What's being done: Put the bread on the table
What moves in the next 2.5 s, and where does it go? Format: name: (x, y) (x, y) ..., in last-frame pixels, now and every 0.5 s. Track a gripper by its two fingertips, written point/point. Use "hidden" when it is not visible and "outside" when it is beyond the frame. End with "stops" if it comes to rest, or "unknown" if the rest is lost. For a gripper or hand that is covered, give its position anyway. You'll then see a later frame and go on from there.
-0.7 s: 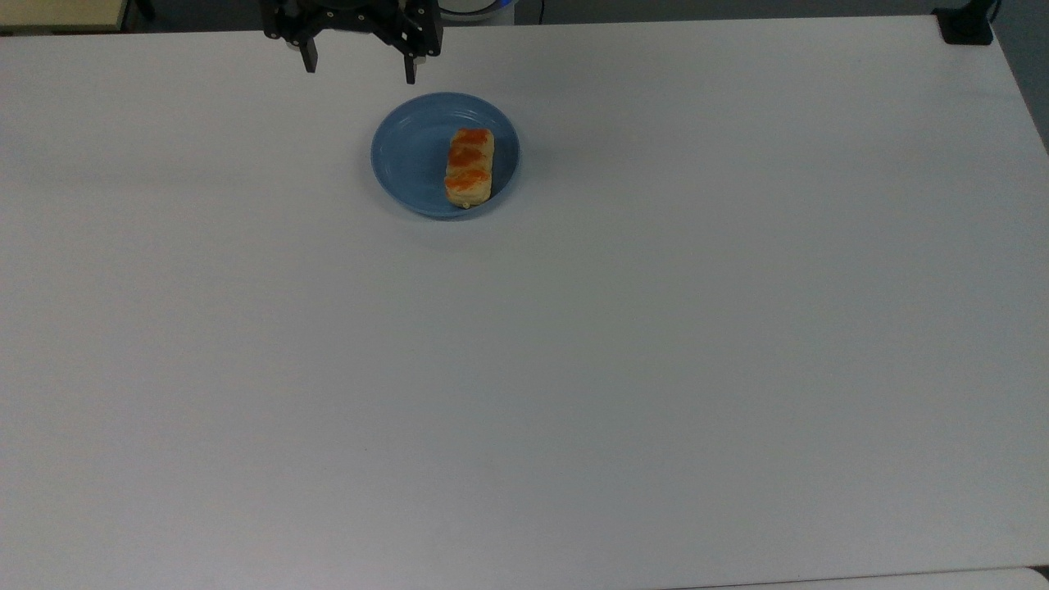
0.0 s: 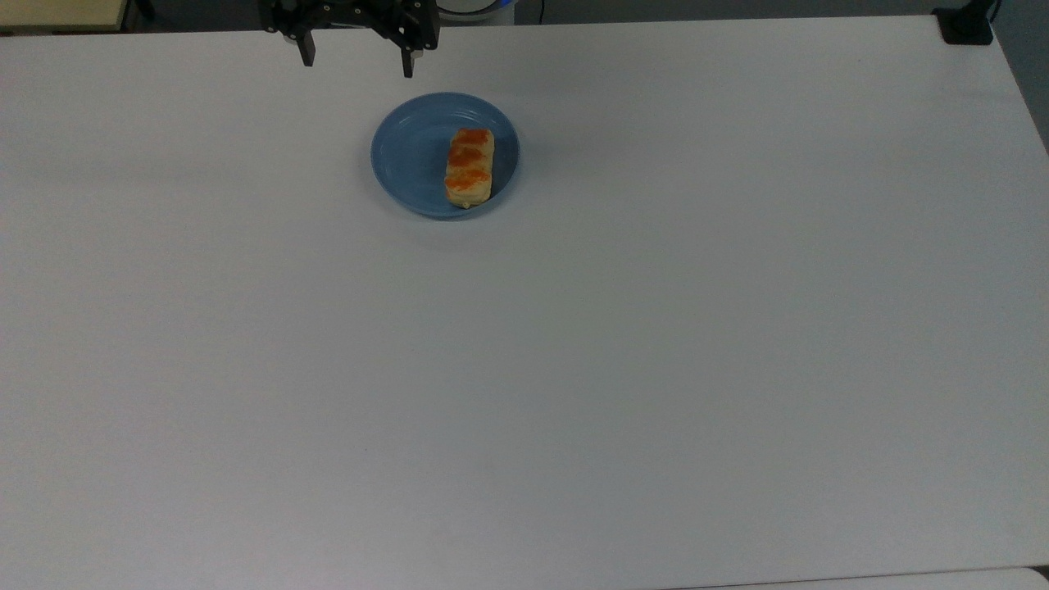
toasted bread roll: (469, 169) (469, 169) (469, 169) (466, 170) (450, 176) (416, 290)
gripper: (315, 60)/(404, 70) (365, 69)/(448, 74) (417, 126)/(487, 124) (449, 164)/(504, 164) (445, 162)/(479, 162) (388, 277)/(432, 276)

